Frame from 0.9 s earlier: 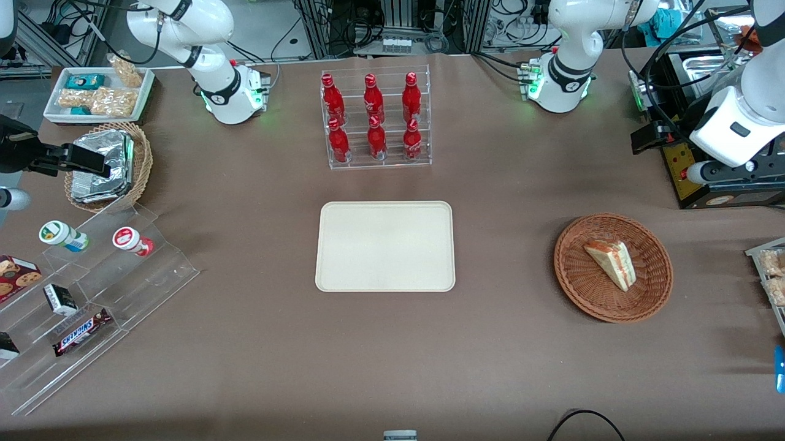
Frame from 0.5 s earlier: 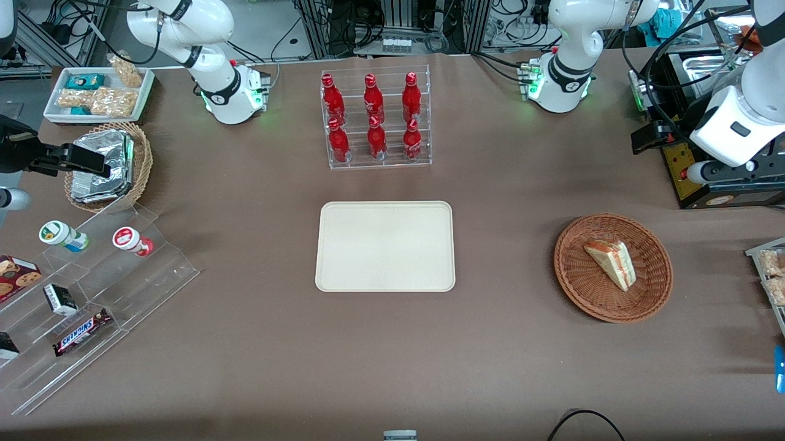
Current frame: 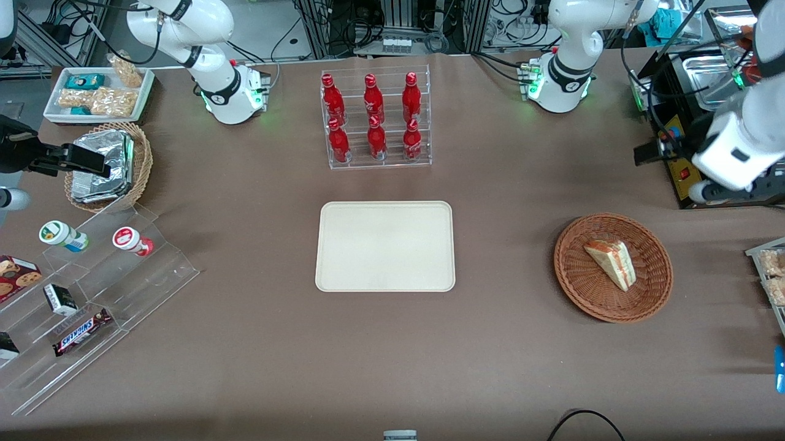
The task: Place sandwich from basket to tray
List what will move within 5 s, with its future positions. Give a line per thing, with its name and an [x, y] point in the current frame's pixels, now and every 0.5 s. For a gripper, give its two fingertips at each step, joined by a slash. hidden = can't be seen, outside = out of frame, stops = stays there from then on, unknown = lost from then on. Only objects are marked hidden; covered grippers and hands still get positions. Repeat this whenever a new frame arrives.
wrapped triangular sandwich: [613, 262] [613, 262] [613, 262] [613, 262] [613, 262] [612, 260] [601, 247] [532, 234] [443, 228] [399, 228] [390, 228]
gripper: [639, 161]/[687, 154] [630, 206]/[669, 195] [613, 233]/[645, 219] [606, 249]/[634, 232] [600, 260]/[625, 243] [605, 258]/[617, 250] [597, 239]/[602, 236] [528, 214]/[534, 212] [440, 205]/[447, 204] [391, 213]/[399, 212] [372, 219]/[398, 215]

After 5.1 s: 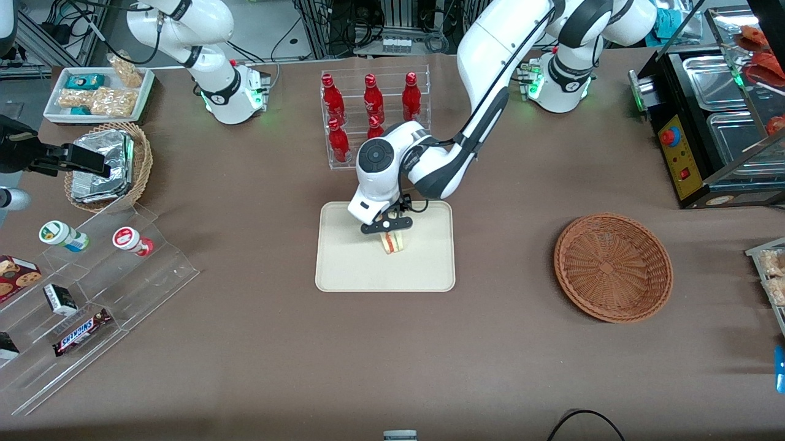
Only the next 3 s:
gripper: [371, 220]/[400, 215] [387, 217]/[421, 210] [474, 202]/[515, 192] [585, 168]/[632, 158] [607, 161]/[656, 152] [614, 162]/[664, 152] [635, 157]/[686, 148]

